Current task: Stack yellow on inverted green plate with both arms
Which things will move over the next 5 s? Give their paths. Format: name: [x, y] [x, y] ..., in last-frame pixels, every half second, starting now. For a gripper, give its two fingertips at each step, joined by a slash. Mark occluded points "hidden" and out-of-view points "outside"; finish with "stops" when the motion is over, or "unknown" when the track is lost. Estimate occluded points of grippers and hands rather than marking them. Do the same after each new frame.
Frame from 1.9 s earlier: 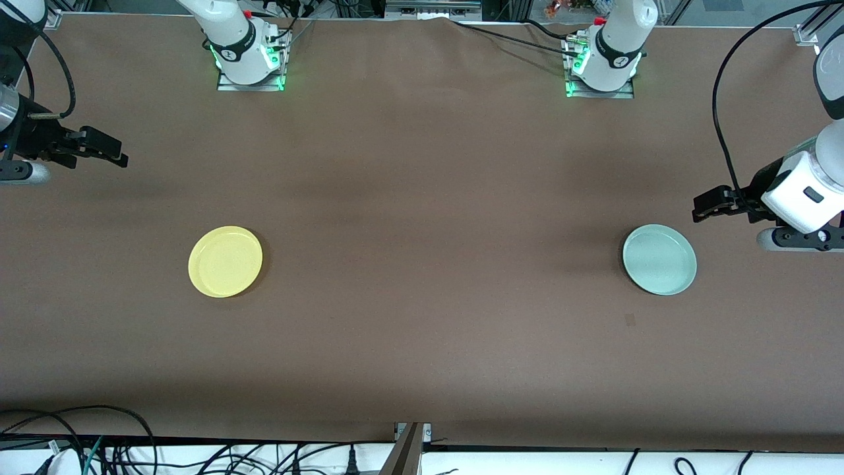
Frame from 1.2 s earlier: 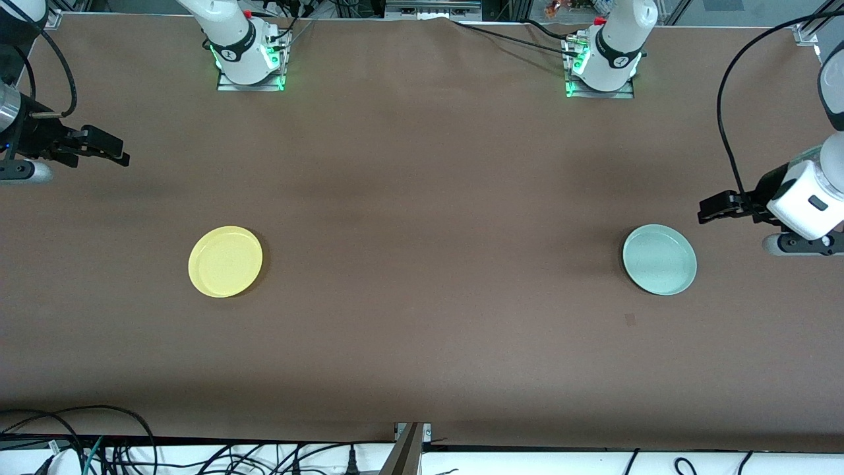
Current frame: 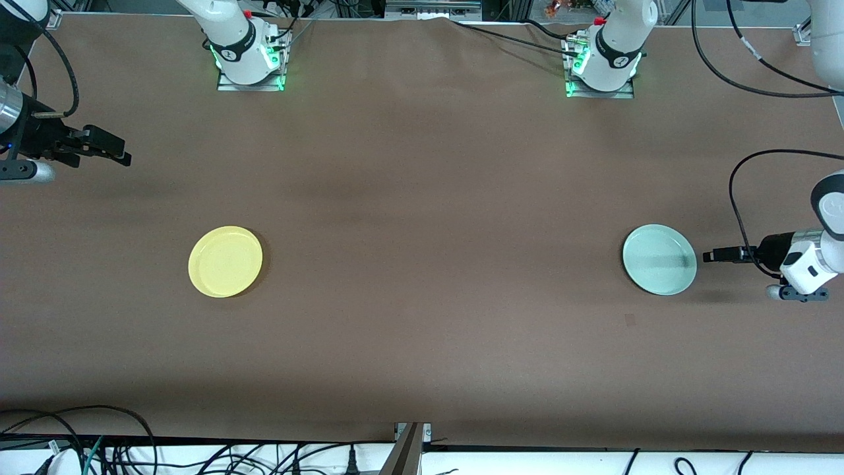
pale green plate: [659, 260] [659, 260] [659, 260] [658, 261] [654, 266] [649, 270] [625, 279] [576, 291] [526, 298] [499, 297] [473, 295]
robot's left gripper: [705, 258]/[734, 259] [698, 265]/[724, 266] [688, 263]/[714, 264] [689, 264]/[702, 264] [691, 262]/[693, 262] [688, 269]/[688, 269] [672, 288]/[673, 288] [618, 303]/[619, 304] [559, 306]/[560, 307] [516, 306]/[517, 306] [486, 288]/[486, 288]

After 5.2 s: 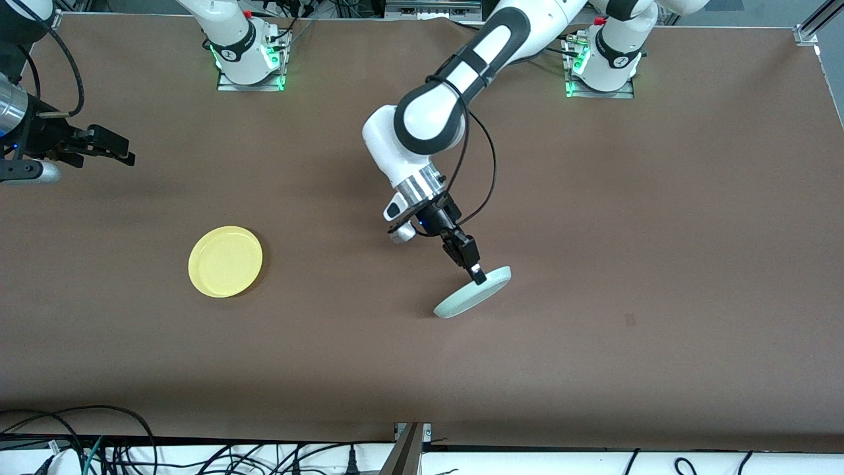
pale green plate: [472, 292] [466, 280] [461, 276] [448, 267] [437, 259] stops
robot's left gripper: [482, 281]/[483, 281] [473, 266]/[473, 266] [468, 263]/[468, 262] [450, 243]/[450, 243] [423, 225]/[433, 223] [392, 203]/[417, 200] [424, 232]/[461, 231] [488, 258]/[535, 264] [620, 273]/[674, 281] [696, 255]/[749, 258] [719, 229]/[772, 231]
robot's right gripper: [84, 163]/[131, 161] [83, 163]/[131, 161] [83, 163]/[131, 161] [84, 163]/[131, 161] [84, 163]/[131, 161] [84, 163]/[131, 161] [84, 163]/[131, 161] [110, 196]/[153, 194] [141, 261]/[177, 263] [176, 265]/[195, 267] [190, 264]/[192, 264]

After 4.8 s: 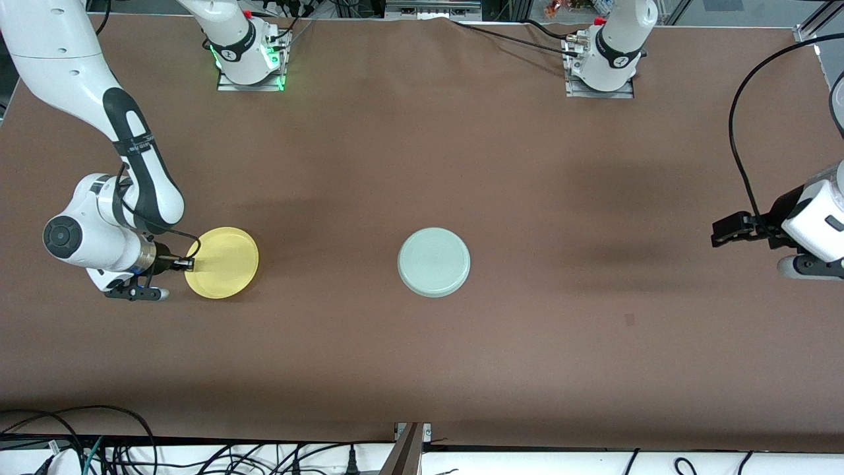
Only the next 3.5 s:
yellow plate: [222, 263] [252, 266] [352, 254] [407, 250] [420, 255] [433, 259] stops
robot's right gripper: [184, 267]/[190, 267] [209, 263]/[210, 263] [319, 245]/[319, 245] [380, 251]/[381, 251] [400, 254]/[401, 254] [392, 261]/[405, 261] [318, 257]/[357, 257] [205, 215]/[250, 220]

